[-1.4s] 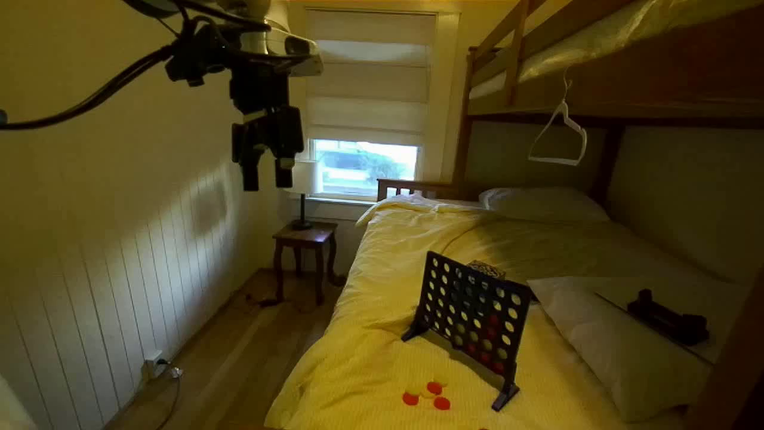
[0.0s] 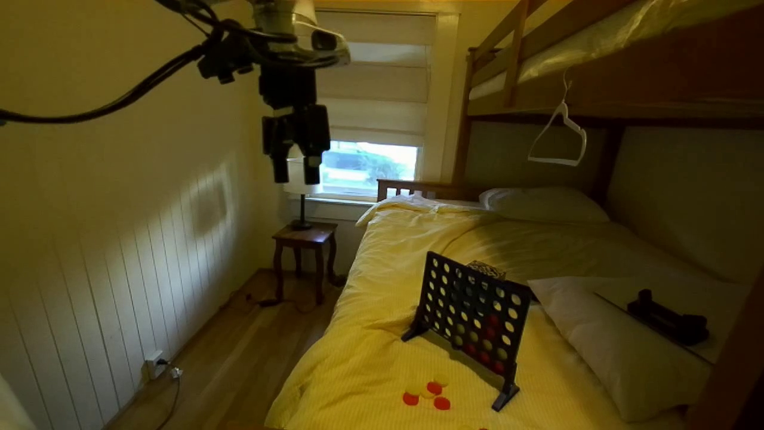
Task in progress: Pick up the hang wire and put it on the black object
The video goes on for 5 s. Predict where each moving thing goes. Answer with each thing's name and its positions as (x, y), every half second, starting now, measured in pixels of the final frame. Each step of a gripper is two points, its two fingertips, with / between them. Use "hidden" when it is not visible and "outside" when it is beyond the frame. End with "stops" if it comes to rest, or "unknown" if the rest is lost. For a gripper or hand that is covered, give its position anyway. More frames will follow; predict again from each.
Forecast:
gripper: (316, 183)/(287, 182) (417, 165)/(387, 154) (453, 157)/(425, 144) (483, 155)/(460, 138) (541, 158)/(518, 136) (586, 136)/(562, 116) (567, 162)/(548, 143) (574, 165)/(555, 147) (586, 165)/(566, 147) (590, 165)/(574, 150) (591, 160)/(585, 155)

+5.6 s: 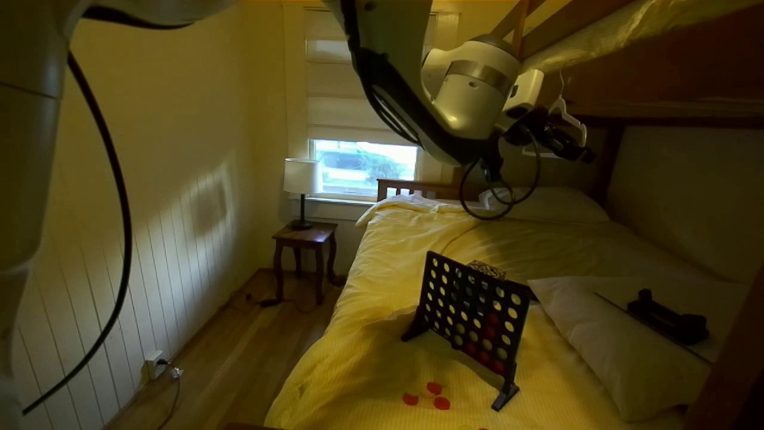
white clothes hanger: (556, 128) (549, 123) (542, 119) (535, 115) (526, 124) (513, 138) (500, 153) (488, 167) (479, 166) (471, 164) (452, 173)
gripper: (591, 157)/(587, 153) (589, 147)/(585, 143) (576, 146)/(573, 142) (562, 150)/(558, 146) (552, 159)/(548, 155) (529, 170)/(525, 165) (515, 188)/(512, 182) (503, 205)/(500, 200) (486, 190)/(483, 184) (486, 196)/(483, 190) (468, 209)/(466, 204)

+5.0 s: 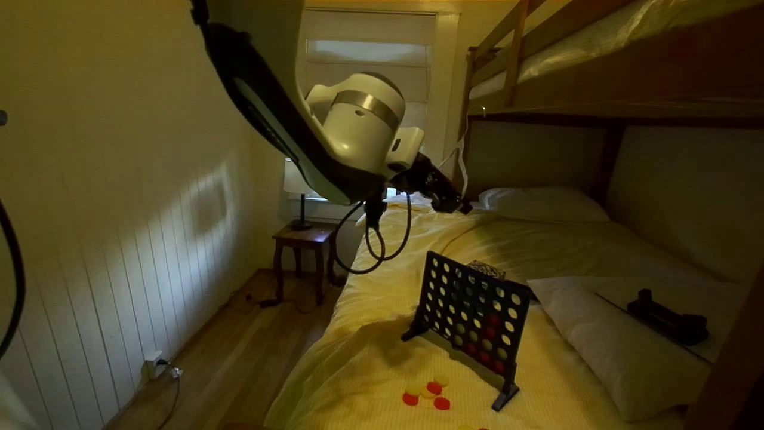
white clothes hanger: (452, 173) (427, 194) (418, 208) (417, 224) (416, 233) (412, 237) (407, 244) (406, 242) (406, 239) (402, 238) (404, 247)
gripper: (468, 209)/(466, 204) (437, 229)/(435, 224) (423, 241)/(422, 235) (415, 260)/(415, 254) (410, 277)/(410, 271) (404, 285)/(405, 279) (392, 292)/(392, 286) (391, 293)/(392, 287) (384, 291)/(386, 285) (374, 285)/(375, 278) (368, 287)/(371, 281)

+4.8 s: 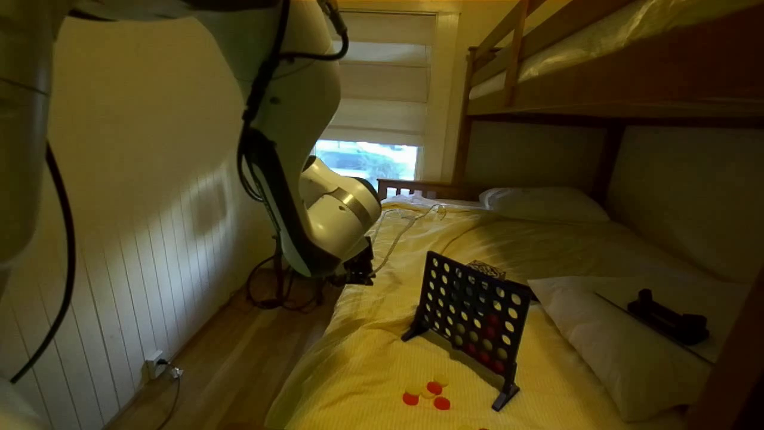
white clothes hanger: (401, 239) (409, 258) (417, 263) (409, 260) (411, 255) (416, 247) (421, 246) (424, 248) (425, 250) (424, 253) (420, 256)
gripper: (369, 284)/(371, 277) (365, 298)/(368, 292) (369, 299)/(373, 294) (357, 298)/(361, 292) (352, 297)/(357, 292) (357, 284)/(362, 278) (359, 283)/(364, 277) (358, 280)/(364, 275) (354, 284)/(360, 279) (355, 290)/(361, 286) (340, 298)/(347, 294)

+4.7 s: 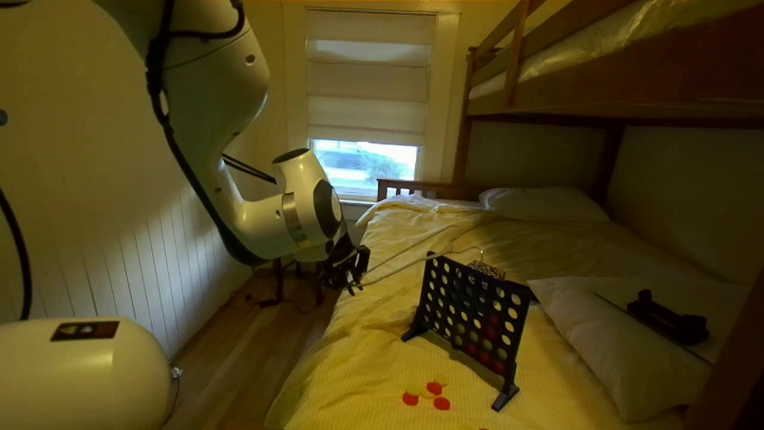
gripper: (352, 292)/(358, 287) (335, 302)/(341, 297) (329, 306)/(335, 301) (335, 298)/(341, 293) (345, 295)/(350, 289) (350, 295)/(355, 289) (349, 297)/(354, 291) (349, 301)/(355, 295) stops

